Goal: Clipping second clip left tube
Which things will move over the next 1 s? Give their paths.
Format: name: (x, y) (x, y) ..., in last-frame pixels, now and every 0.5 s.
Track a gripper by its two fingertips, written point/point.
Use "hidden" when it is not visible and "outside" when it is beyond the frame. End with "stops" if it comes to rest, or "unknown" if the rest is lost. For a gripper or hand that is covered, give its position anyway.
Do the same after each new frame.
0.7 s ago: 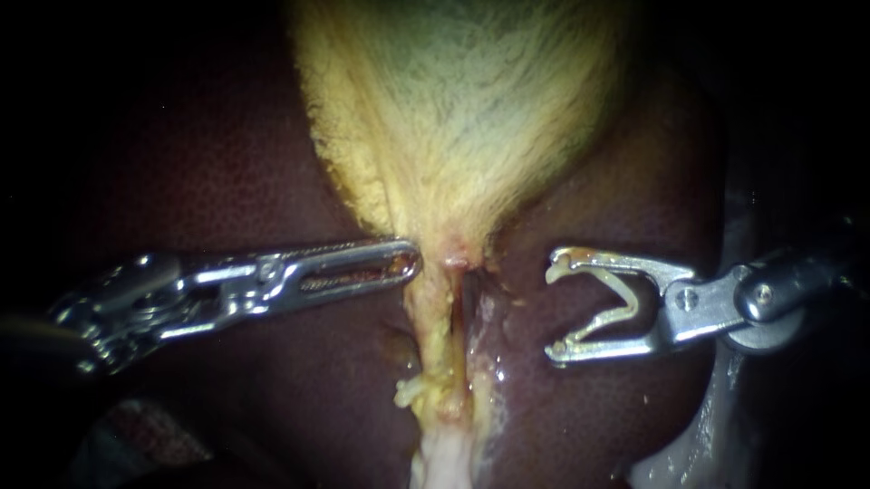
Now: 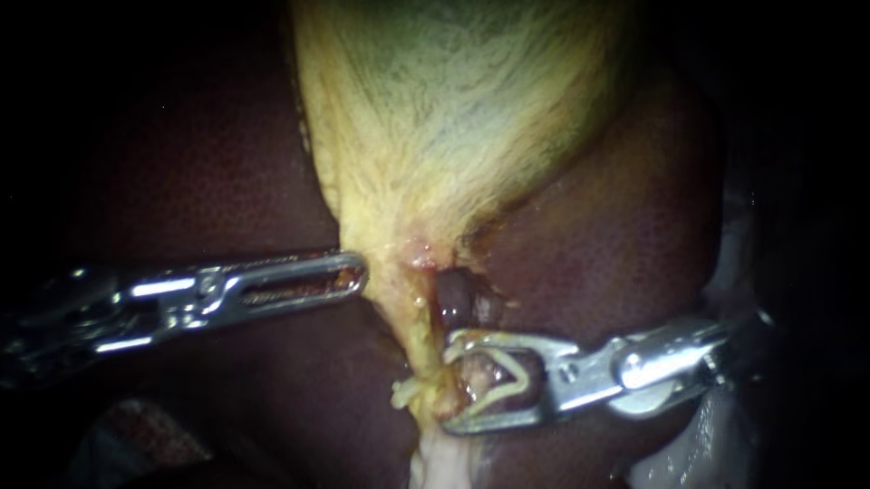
white surgical clip: (485, 383) (458, 366) (426, 373)
right gripper: (449, 337)/(443, 427) (425, 326)/(420, 409) (396, 337)/(390, 413)

